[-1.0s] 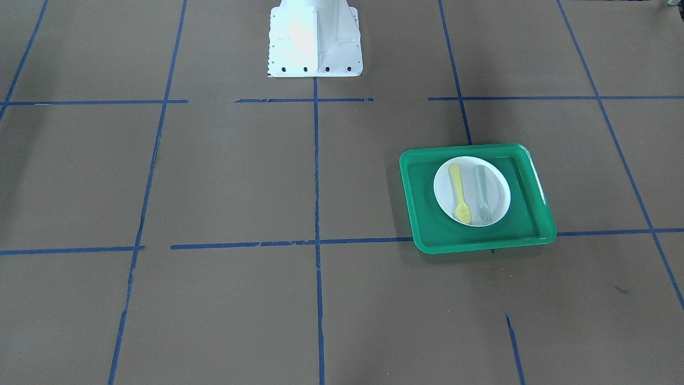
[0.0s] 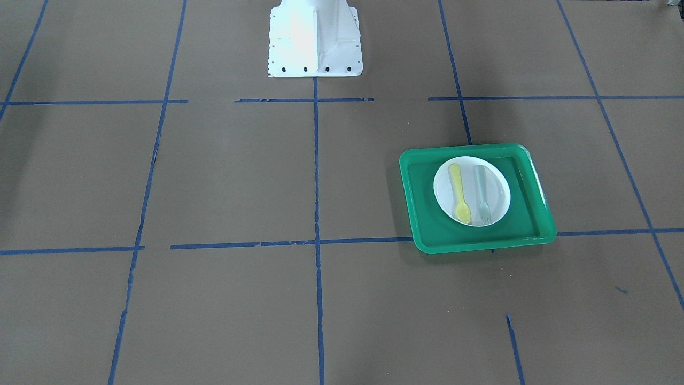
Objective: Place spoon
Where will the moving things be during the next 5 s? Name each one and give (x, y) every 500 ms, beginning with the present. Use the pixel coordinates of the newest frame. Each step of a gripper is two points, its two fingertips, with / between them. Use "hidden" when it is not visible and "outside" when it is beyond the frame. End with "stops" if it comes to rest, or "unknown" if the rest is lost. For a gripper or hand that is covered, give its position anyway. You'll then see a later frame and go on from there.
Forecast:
robot's left gripper: outside (633, 176)/(592, 165) (543, 193)/(504, 186) (507, 196)/(472, 192) (488, 196)/(458, 193) (471, 196)/(454, 194) (468, 195)/(452, 193) (468, 194)/(452, 193) (465, 192)/(450, 191) (458, 190)/(450, 189) (465, 191)/(457, 191)

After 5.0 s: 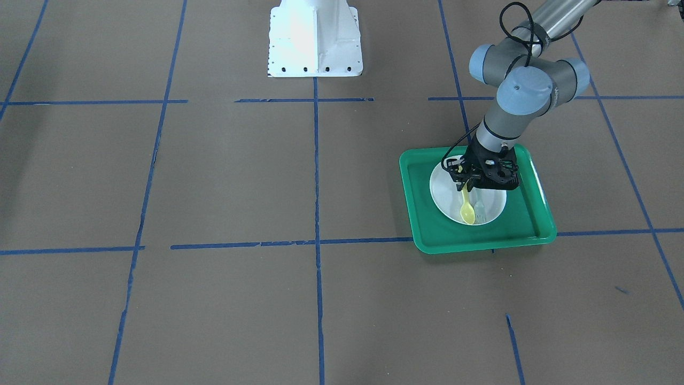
yellow plastic spoon: (466, 197) (454, 196) (441, 196) (430, 196) (427, 197) stops
robot's left gripper: (465, 191)/(457, 191) (474, 192)/(466, 192) (442, 191)/(435, 192) (428, 188)/(420, 189) (430, 186)/(414, 188) (438, 183)/(411, 185) (510, 188)/(469, 188) (666, 181)/(614, 175) outside outside outside

